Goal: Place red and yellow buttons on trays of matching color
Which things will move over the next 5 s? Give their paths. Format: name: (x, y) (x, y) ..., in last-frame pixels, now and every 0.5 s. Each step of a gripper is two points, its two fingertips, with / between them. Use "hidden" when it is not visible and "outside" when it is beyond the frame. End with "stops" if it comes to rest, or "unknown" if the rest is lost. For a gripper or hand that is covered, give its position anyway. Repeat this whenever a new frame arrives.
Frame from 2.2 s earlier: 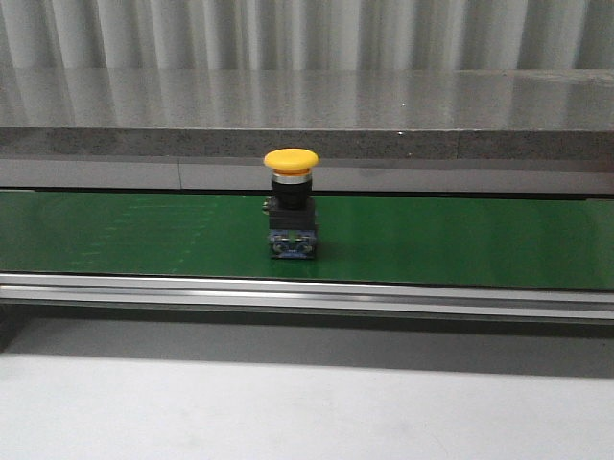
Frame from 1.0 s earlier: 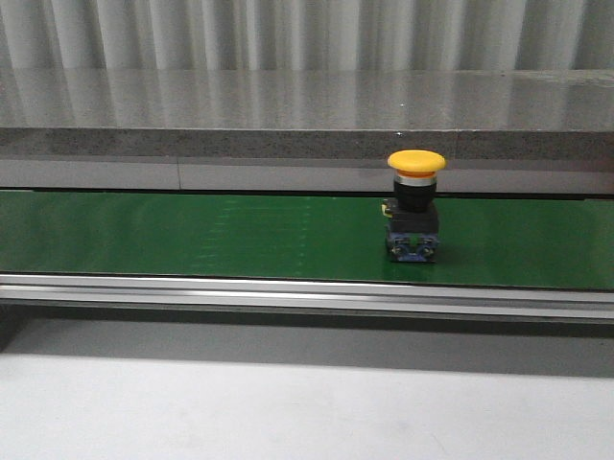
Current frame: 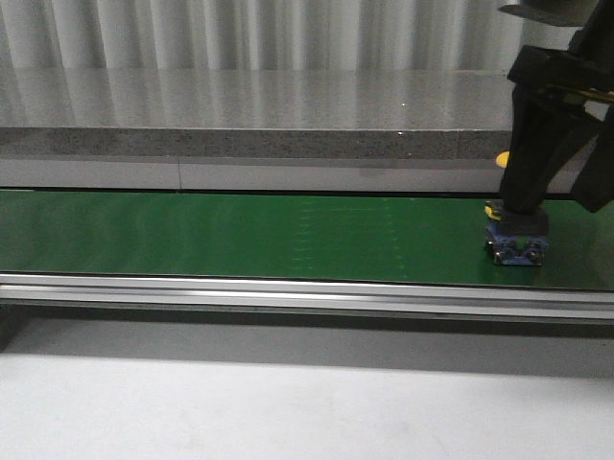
yellow push button: (521, 208) (570, 191) hidden hidden hidden hidden hidden hidden hidden hidden hidden
robot's right gripper: (527, 193)/(585, 196) (521, 183)/(555, 184) outside outside outside outside outside outside outside outside outside

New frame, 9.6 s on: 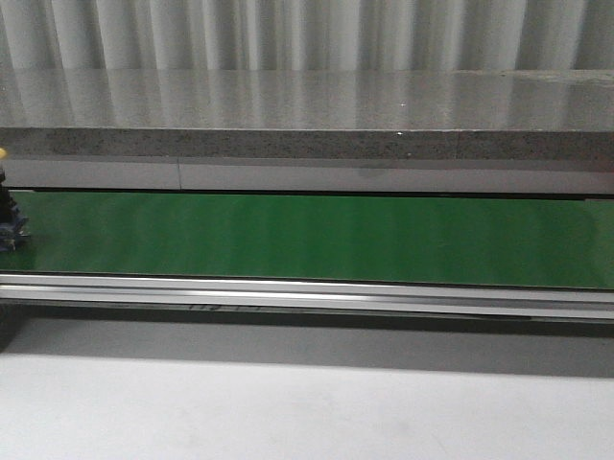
yellow push button: (3, 202) (35, 200) (82, 201) (132, 202) (182, 202) (230, 203) (280, 205) (331, 206) (383, 207) (435, 208) (476, 205)
red push button: hidden hidden hidden hidden hidden hidden hidden hidden (0, 206) (17, 195) (65, 196)

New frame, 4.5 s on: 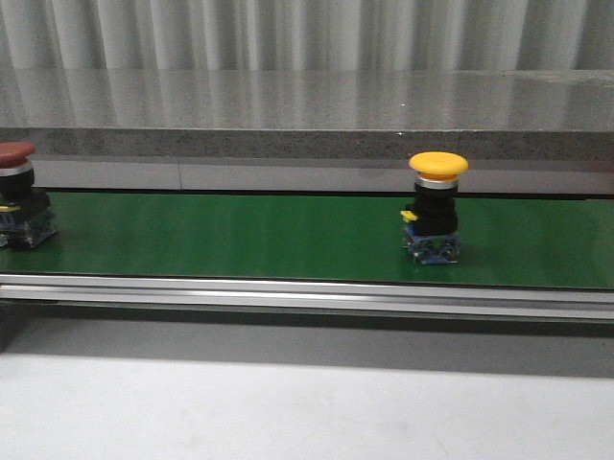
yellow push button: (435, 208) (476, 205) (517, 202) (558, 198) hidden hidden hidden hidden hidden hidden hidden
red push button: (17, 195) (65, 196) (113, 197) (160, 197) (207, 199) (255, 200) (307, 200) (359, 201) (409, 202) (461, 203) (514, 204)
robot's right gripper: outside outside (540, 173)/outside (530, 179)/(569, 177) outside outside outside outside outside outside outside

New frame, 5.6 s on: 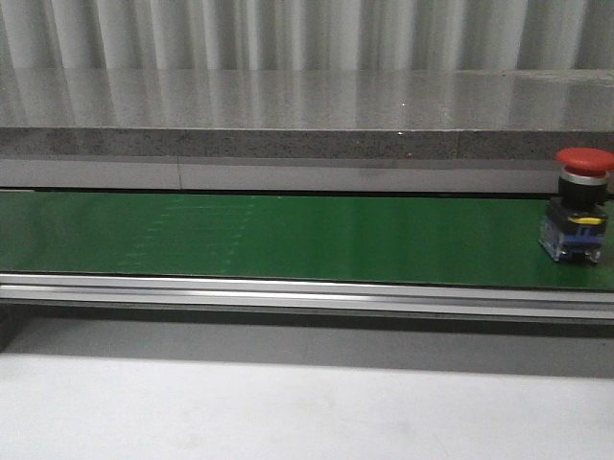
red push button: (579, 205) (607, 219) hidden hidden hidden hidden hidden hidden hidden hidden hidden

